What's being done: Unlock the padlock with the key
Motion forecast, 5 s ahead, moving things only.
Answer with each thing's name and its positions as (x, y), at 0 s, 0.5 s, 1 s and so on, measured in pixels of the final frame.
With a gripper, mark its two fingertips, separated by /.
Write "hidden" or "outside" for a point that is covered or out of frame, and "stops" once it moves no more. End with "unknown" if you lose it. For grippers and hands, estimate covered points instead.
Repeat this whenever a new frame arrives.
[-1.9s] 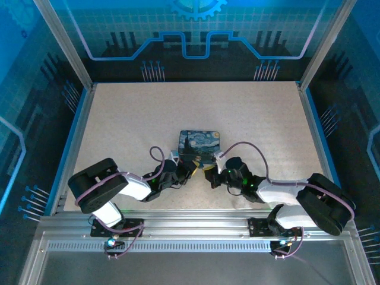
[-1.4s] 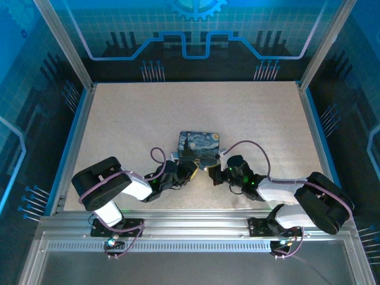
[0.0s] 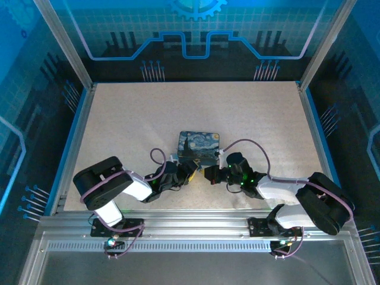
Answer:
small blue padlock with key: (199, 166) (199, 167) (199, 167) (199, 167) (199, 167) (197, 169) (193, 172) stops
robot's left gripper: (194, 172)/(198, 166) (195, 171)/(198, 165) (196, 170)/(197, 166) (197, 167)/(197, 167) (196, 167)/(196, 166) (194, 168)/(194, 168) (190, 170)/(190, 170) (187, 172)/(187, 172) (188, 171)/(189, 170) (181, 174)/(188, 171) (158, 160)/(170, 151)
robot's right gripper: (203, 171)/(203, 170) (201, 172)/(201, 172) (199, 171)/(200, 171) (202, 172)/(203, 172) (201, 179)/(208, 173) (207, 172)/(216, 165) (208, 169)/(219, 164) (205, 171)/(215, 168) (203, 168)/(214, 165) (202, 167)/(213, 164) (202, 164)/(213, 162)

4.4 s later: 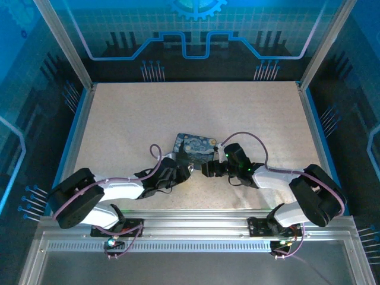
robot's left gripper: (182, 174)/(188, 172) (165, 164)/(177, 158) (161, 149)/(171, 141) (172, 147)/(180, 142) (172, 157)/(181, 152) (171, 156)/(181, 151) (175, 150)/(184, 145) (178, 151)/(187, 146) stops
robot's right gripper: (202, 167)/(213, 164) (202, 165)/(213, 162) (199, 161)/(212, 159) (198, 152)/(210, 151) (195, 146)/(208, 144) (203, 150)/(215, 148) (202, 165)/(208, 165) (199, 168)/(203, 169) (198, 167)/(200, 168) stops

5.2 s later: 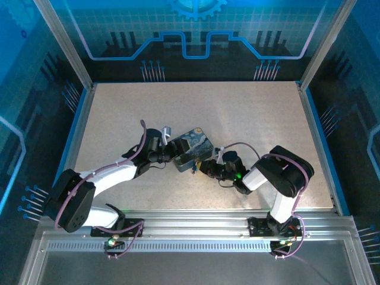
small blue padlock with key: (195, 167) (198, 165) (204, 162) (209, 161) (213, 160) (210, 170) (207, 180) stops
robot's left gripper: (181, 152)/(190, 146) (184, 153)/(193, 149) (188, 156)/(197, 151) (188, 156)/(197, 151) (184, 152)/(193, 147) (177, 148)/(187, 142) (167, 147)/(180, 141) (162, 154)/(176, 147) (161, 155)/(175, 148) (158, 155)/(172, 149) (152, 156)/(167, 148)
robot's right gripper: (198, 166)/(199, 166) (202, 164)/(202, 165) (208, 161)/(208, 162) (212, 161)/(212, 161) (216, 159)/(216, 159) (213, 169)/(213, 169) (210, 178)/(210, 178) (208, 178)/(209, 178) (208, 178)/(209, 178) (209, 178)/(212, 178) (213, 171)/(218, 171)

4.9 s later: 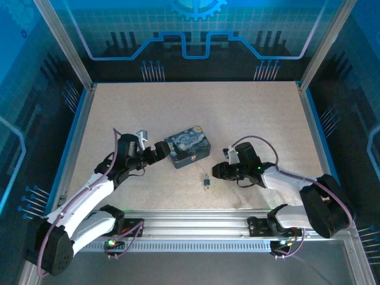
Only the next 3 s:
robot's left gripper: (154, 155)/(169, 148) (139, 151)/(157, 145) (124, 139)/(145, 135) (116, 139)/(138, 135) (116, 141)/(137, 138) (123, 140)/(143, 140) (123, 129)/(143, 129)
robot's right gripper: (211, 172)/(216, 173) (221, 159)/(230, 160) (239, 140)/(254, 142) (245, 135)/(265, 133) (246, 137)/(266, 134) (244, 135)/(263, 132) (244, 134)/(263, 130)

